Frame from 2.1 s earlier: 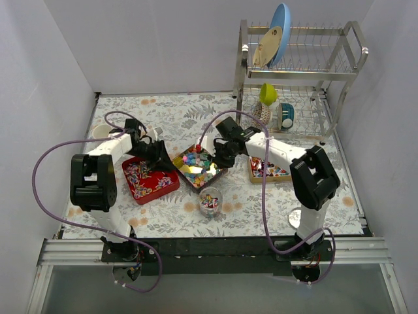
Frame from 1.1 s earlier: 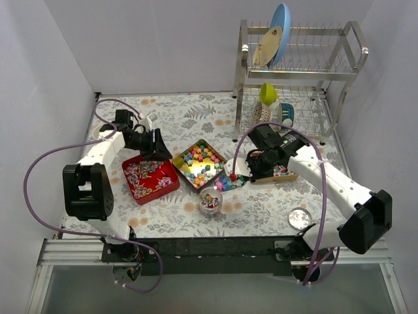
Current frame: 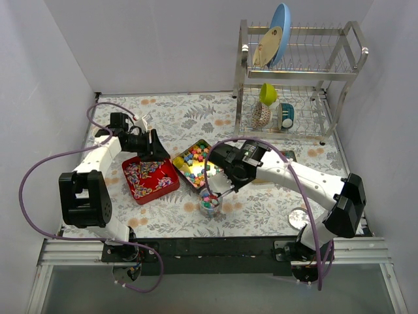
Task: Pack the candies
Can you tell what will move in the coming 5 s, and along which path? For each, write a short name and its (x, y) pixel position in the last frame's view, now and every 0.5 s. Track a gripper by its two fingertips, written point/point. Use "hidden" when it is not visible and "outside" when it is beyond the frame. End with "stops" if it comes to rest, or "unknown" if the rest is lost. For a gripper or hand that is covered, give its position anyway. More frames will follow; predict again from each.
gold tin of star candies: (200, 165) (200, 165) (200, 165) (201, 167) (202, 169) (206, 175) stops
metal scoop: (217, 192) (214, 157) (212, 156) (207, 162) (203, 170) (207, 180) (210, 181) (207, 177) (213, 167) (219, 177) (221, 191)
robot's left gripper: (164, 159)/(170, 157) (167, 176)/(168, 176) (167, 180)/(167, 179) (173, 184)/(174, 184) (180, 187)/(181, 186) (185, 185)/(185, 185) (184, 183)/(185, 183) (182, 178)/(182, 177) (179, 167)/(182, 163) (176, 163)/(180, 160) (174, 162)/(177, 160)
robot's right gripper: (251, 171)/(250, 169) (242, 146)/(241, 144) (238, 137)/(237, 135) (229, 135)/(227, 134) (226, 144)/(224, 143) (228, 162)/(227, 161) (226, 173)/(225, 171) (223, 175)/(222, 173) (228, 172)/(228, 170) (244, 167)/(244, 165) (252, 179)/(250, 177)

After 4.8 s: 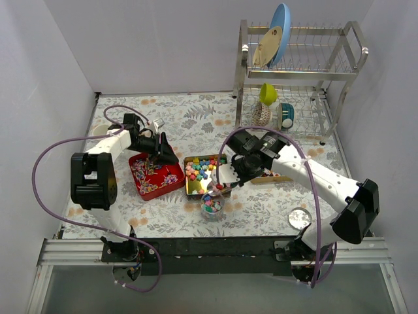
round silver lid: (300, 218) (300, 218) (300, 218) (300, 218) (300, 218) (300, 218) (300, 218) (300, 218) (300, 218) (297, 213) (274, 182)
metal scoop: (222, 187) (220, 196) (246, 173) (300, 158) (312, 167) (315, 173) (318, 175) stops
robot's left gripper: (175, 163)/(179, 161) (173, 160)/(177, 158) (172, 161)/(177, 158) (185, 160)/(192, 161) (180, 159)/(189, 161) (178, 155)/(188, 158) (182, 156)/(192, 160) (181, 155)/(190, 160) (182, 153)/(191, 158) (182, 152)/(191, 157) (184, 153)/(196, 156)
robot's right gripper: (248, 173)/(247, 172) (254, 175)/(253, 174) (275, 167)/(275, 165) (328, 179)/(330, 178) (319, 190)/(321, 189) (318, 188)/(326, 185) (316, 182)/(323, 175) (295, 207)/(297, 198) (295, 213)/(294, 204) (292, 207)/(292, 206) (284, 159)/(284, 159)

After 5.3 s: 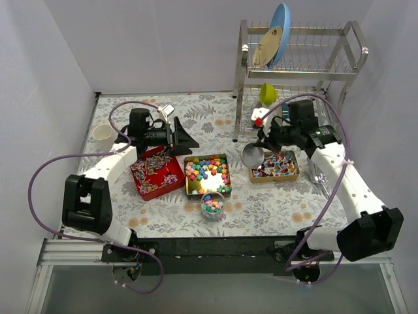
round silver lid: (252, 156) (221, 155) (208, 146) (199, 146) (192, 148) (189, 149) (189, 148) (195, 152) (206, 157) (198, 175) (198, 196)
robot's left gripper: (192, 152)/(199, 145) (191, 154)/(190, 139) (191, 153)/(189, 137) (191, 153)/(190, 136) (191, 153)/(191, 134) (194, 156)/(194, 136) (194, 156)/(194, 137) (193, 155)/(193, 137) (200, 142)/(204, 133) (199, 165)/(210, 175) (194, 185)/(203, 203)
robot's right gripper: (256, 143)/(256, 143) (224, 139)/(224, 139) (217, 135)/(217, 135) (208, 136)/(208, 136) (200, 139)/(200, 139) (199, 137)/(199, 137) (199, 137)/(199, 137) (206, 149)/(213, 137) (243, 137)/(255, 126) (259, 142)/(273, 131) (275, 144)/(290, 134)

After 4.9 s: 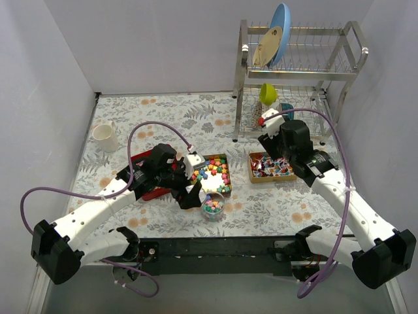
round silver lid: (197, 196) (207, 201) (211, 202) (214, 203) (214, 202) (213, 202) (214, 202) (215, 202) (219, 203) stops
robot's left gripper: (192, 187)/(202, 204) (203, 189)/(211, 209) (210, 190)/(218, 210) (212, 192)/(220, 212) (210, 192)/(219, 213) (200, 196)/(211, 217) (204, 197)/(215, 217) (210, 202)/(218, 223) (214, 203)/(221, 224) stops
robot's right gripper: (272, 144)/(287, 134) (287, 147)/(304, 138) (288, 155)/(305, 148) (286, 156)/(303, 149) (284, 157)/(302, 149) (278, 157)/(295, 147) (257, 154)/(267, 140) (240, 171)/(242, 155) (220, 195)/(218, 185) (219, 210)/(217, 200) (224, 199)/(221, 180)

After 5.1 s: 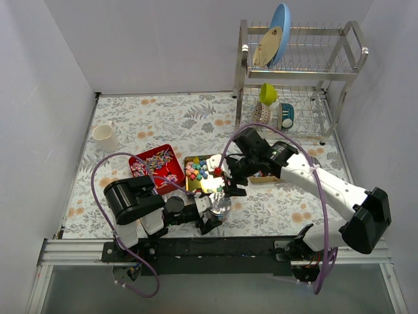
robot's right gripper: (224, 196)/(219, 176) (226, 205)/(217, 190) (229, 208)/(219, 193) (239, 213)/(230, 197) (238, 202)/(231, 187) (223, 207)/(213, 193) (230, 215)/(220, 201) (223, 203)/(215, 188) (226, 206)/(217, 192) (240, 213)/(231, 197) (247, 210)/(241, 194)

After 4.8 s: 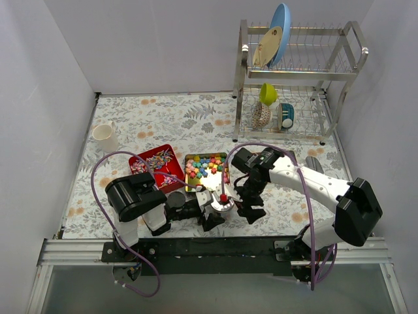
clear candy jar: (221, 205) (224, 205) (225, 205) (226, 205) (226, 204) (227, 204) (227, 203) (227, 203) (228, 203) stops
round silver lid: (222, 201) (224, 201) (225, 201) (226, 201) (227, 201) (227, 200) (228, 200) (228, 199) (229, 198) stops
robot's left gripper: (218, 200)/(224, 220) (220, 201)/(226, 220) (221, 200)/(227, 220) (222, 200)/(228, 221) (223, 200)/(229, 219) (223, 199)/(229, 219) stops
robot's right gripper: (249, 223)/(240, 208) (231, 191)/(225, 176) (228, 203)/(220, 189) (238, 207)/(230, 192) (252, 216)/(245, 201) (229, 195)/(222, 181) (231, 204)/(222, 191) (230, 202)/(222, 187) (229, 200)/(221, 186) (235, 202)/(227, 187) (237, 205)/(227, 187)

